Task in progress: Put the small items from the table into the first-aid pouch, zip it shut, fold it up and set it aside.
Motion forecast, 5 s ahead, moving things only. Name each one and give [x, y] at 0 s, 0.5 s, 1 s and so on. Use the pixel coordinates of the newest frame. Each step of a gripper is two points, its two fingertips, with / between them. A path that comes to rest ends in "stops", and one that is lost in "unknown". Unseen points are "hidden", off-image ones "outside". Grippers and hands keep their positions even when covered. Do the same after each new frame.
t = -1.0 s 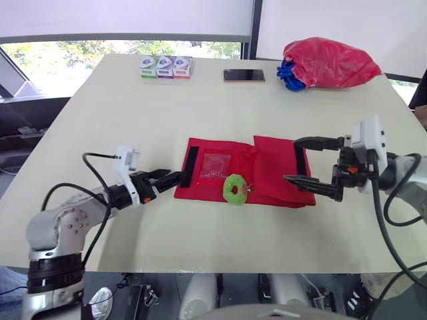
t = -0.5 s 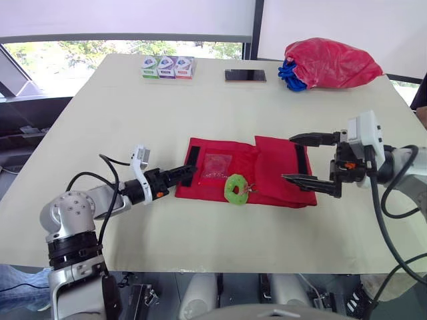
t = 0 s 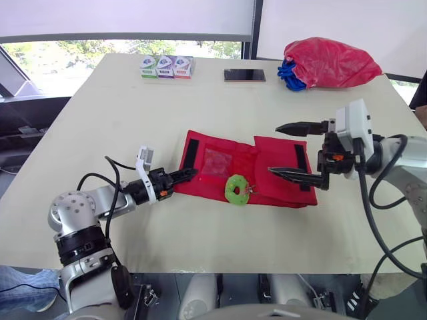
red first-aid pouch: [246, 170] [234, 173] [234, 169] [237, 166] [256, 168] [268, 171] [272, 174] [275, 177] [276, 179] stops
green donut keychain: [238, 189] [226, 193] [228, 190] [232, 189] [239, 191] [244, 193] [248, 195] [251, 197] [251, 199] stops
left gripper: [195, 169]/[198, 171] [183, 170]/[185, 171] [192, 159]/[195, 160] [206, 149]/[209, 151] [239, 149]/[242, 151] [264, 153]/[267, 154] [277, 162]/[281, 164] [290, 172]/[294, 174] [300, 177]/[302, 183] [304, 193]/[306, 195] [304, 206]/[304, 208]
right gripper: [275, 129]/[268, 169] [260, 144]/[256, 164] [253, 157]/[250, 167] [251, 166]/[249, 168] [266, 162]/[265, 164] [287, 162]/[285, 167] [317, 168]/[311, 182] [347, 174]/[338, 196] [360, 176]/[348, 201] stops

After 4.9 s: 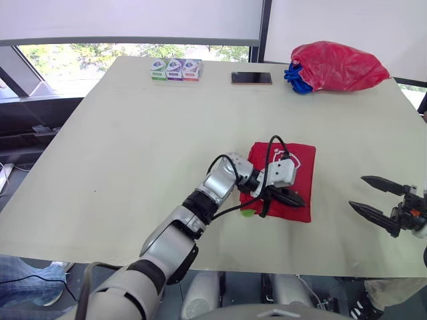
red first-aid pouch: [278, 181] [276, 181] [278, 180] [280, 179] [276, 177] [272, 178] [274, 178] [275, 172] [319, 137] [349, 120] [350, 120]
green donut keychain: [251, 201] [248, 202] [251, 198] [254, 193] [252, 189] [246, 198] [250, 198] [252, 191] [293, 137] [322, 108] [322, 106]
left gripper: [305, 203]/[306, 205] [299, 217]/[298, 219] [303, 183]/[303, 185] [304, 157]/[304, 159] [286, 140]/[286, 142] [237, 122]/[236, 125] [213, 155]/[210, 192] [208, 146]/[208, 180] [208, 129]/[214, 160] [208, 114]/[219, 143] [199, 129]/[211, 154]
right gripper: [360, 177]/[348, 202] [359, 177]/[346, 202] [359, 179]/[347, 203] [359, 179]/[346, 204] [356, 177]/[344, 199] [334, 165]/[324, 175] [306, 184]/[296, 191] [298, 179]/[292, 181] [333, 143]/[325, 145] [373, 125]/[351, 127] [377, 137]/[337, 139]

